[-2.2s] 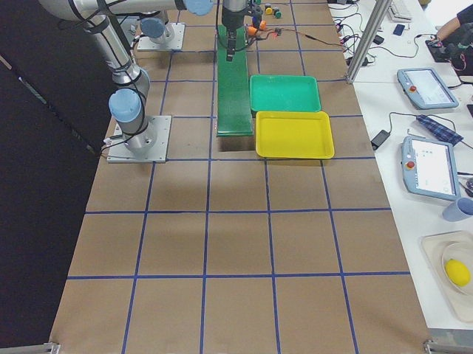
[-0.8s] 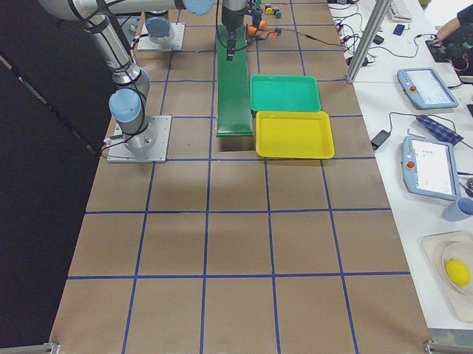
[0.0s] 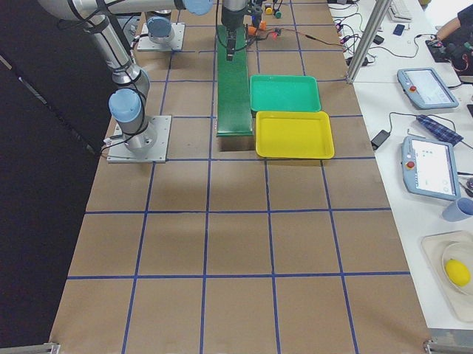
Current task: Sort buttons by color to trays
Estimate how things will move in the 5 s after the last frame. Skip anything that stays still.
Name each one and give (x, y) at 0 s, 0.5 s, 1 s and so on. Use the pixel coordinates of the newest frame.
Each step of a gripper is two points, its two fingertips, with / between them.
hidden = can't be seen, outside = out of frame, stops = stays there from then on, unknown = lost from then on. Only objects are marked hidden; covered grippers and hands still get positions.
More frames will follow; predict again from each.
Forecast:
plain orange cylinder: (251, 30) hidden hidden hidden hidden hidden hidden hidden hidden hidden (230, 36)
orange cylinder with white print: (261, 24) (261, 24) (261, 24) (263, 21) (264, 19) (265, 17) (266, 14) stops
robot's left gripper: (258, 21)/(256, 28) (256, 29)/(254, 36) (254, 29)/(252, 34) (259, 21)/(257, 25) (250, 10)/(246, 13) (236, 20)/(229, 20) (238, 31)/(231, 31) (243, 25)/(229, 26) (261, 5)/(248, 7) (274, 2)/(266, 8) (271, 12)/(267, 18)

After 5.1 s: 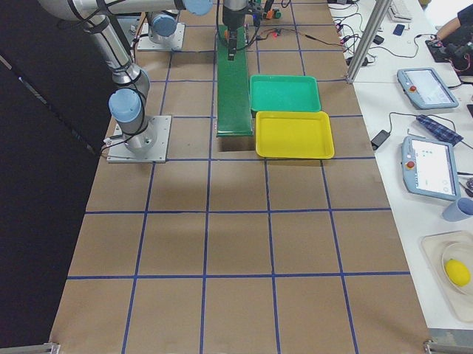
plain orange cylinder: (230, 36) (230, 38) (230, 41) (230, 43) (230, 46) (230, 48) (231, 51) (231, 53) (231, 56) (231, 59) (231, 61)
orange cylinder with white print: (267, 13) (267, 13) (267, 13) (267, 13) (266, 13) (265, 13) (263, 10) (259, 3) hidden hidden hidden
robot's left gripper: (270, 13)/(266, 19) (270, 10)/(266, 16) (271, 11)/(266, 18) (268, 15)/(263, 21) (266, 16)/(262, 22) (265, 18)/(262, 22) (262, 9)/(258, 12) (244, 8)/(237, 8) (239, 26)/(231, 26) (237, 29)/(229, 29) (242, 25)/(227, 25)

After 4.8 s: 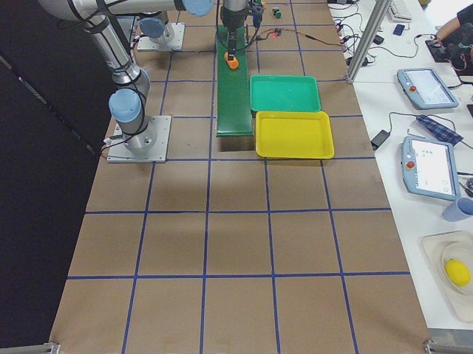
plain orange cylinder: (231, 60) (231, 63) (231, 66) (231, 68) (231, 70) (231, 72) (232, 75) (232, 77) (232, 80) (232, 82) (232, 84)
orange cylinder with white print: hidden hidden hidden hidden (234, 44) (234, 45) (234, 47) (234, 49) (234, 51) stops
robot's left gripper: (239, 28)/(227, 27) (250, 11)/(235, 12) (272, 1)/(259, 1) (283, 5)/(270, 5) (283, 11)/(270, 11) (284, 15)/(272, 15) (279, 13)/(273, 13) (267, 1)/(264, 3) (247, 9)/(246, 12) (237, 27)/(236, 31) (237, 26)/(236, 33)

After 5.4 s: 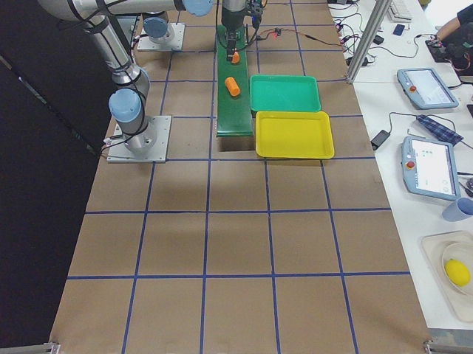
plain orange cylinder: (232, 86) (232, 89) (233, 92) (233, 95) (233, 97) (233, 100) (233, 102) (234, 105) (235, 108) (236, 110) (236, 113)
orange cylinder with white print: (234, 56) (234, 58) (234, 60) (234, 62) (234, 64) (234, 65) (234, 68) (234, 70) (234, 73) (234, 75) (234, 78)
green push button: hidden hidden hidden hidden hidden (234, 46) (234, 48) (234, 50) (234, 52) (234, 54) (234, 57)
robot's left gripper: (248, 6)/(248, 13) outside outside/(267, 7) (264, 6)/(263, 13) (261, 8)/(261, 14) (260, 11)/(260, 13) (260, 5)/(261, 7) (244, 13)/(245, 15) (229, 28)/(230, 31) (229, 32)/(230, 35) (243, 14)/(245, 21)

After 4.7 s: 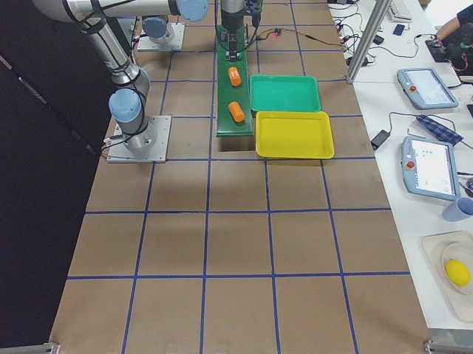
plain orange cylinder: (236, 111) (236, 115) (236, 117) (237, 120) (237, 123) (237, 126) (239, 134) (250, 162) stops
orange cylinder with white print: (234, 76) (234, 79) (234, 81) (234, 84) (235, 87) (235, 89) (235, 91) (235, 95) (235, 97) (236, 100) (236, 103)
green push button: (234, 55) (234, 57) (234, 59) (234, 62) (234, 64) (234, 66) (234, 68) (234, 72) (234, 74) (234, 76) (234, 79)
yellow push button: (228, 36) (228, 38) (228, 40) (228, 42) (228, 44) (228, 46) (228, 48) (228, 51) (228, 53) (228, 55) (228, 57)
robot's left gripper: (234, 28)/(236, 33) (245, 6)/(248, 13) outside/(248, 5) (249, 1)/(249, 8) (250, 4)/(250, 9) (252, 6)/(252, 9) (253, 4)/(254, 7) (244, 18)/(245, 22) (236, 28)/(236, 32) (248, 13)/(247, 22) outside/(252, 1)
robot's right gripper: (234, 47)/(233, 62) (238, 47)/(238, 62) (236, 53)/(236, 67) (236, 54)/(235, 68) (236, 53)/(236, 68) (238, 57)/(236, 71) (237, 58)/(235, 73) (235, 61)/(233, 76) stops

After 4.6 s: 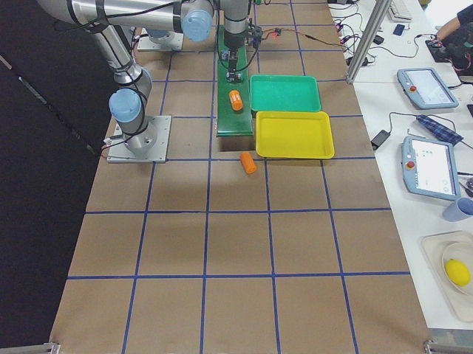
orange cylinder with white print: (236, 100) (236, 103) (236, 106) (236, 109) (236, 112) (237, 115) (237, 119) (237, 122) (240, 129) (244, 139) (249, 149)
green push button: (234, 77) (234, 79) (234, 82) (235, 85) (235, 88) (235, 91) (235, 93) (236, 93) (244, 91) (260, 90) (274, 88)
yellow push button: (228, 55) (228, 58) (228, 60) hidden hidden hidden hidden hidden hidden hidden (229, 80)
robot's left gripper: (250, 9)/(249, 18) outside outside (263, 0)/(254, 4) (259, 4)/(255, 6) (253, 3)/(251, 6) (248, 7)/(247, 11) (237, 22)/(237, 26) (230, 31)/(231, 35) (235, 26)/(237, 33) outside/(249, 6)
robot's right gripper: (233, 63)/(231, 77) (234, 64)/(232, 79) (235, 66)/(232, 81) (232, 67)/(231, 82) (229, 71)/(228, 86) (229, 79)/(228, 93) (229, 86)/(227, 98) (228, 91)/(227, 97) (240, 83)/(239, 89) (263, 84)/(263, 90) (269, 89)/(269, 95)

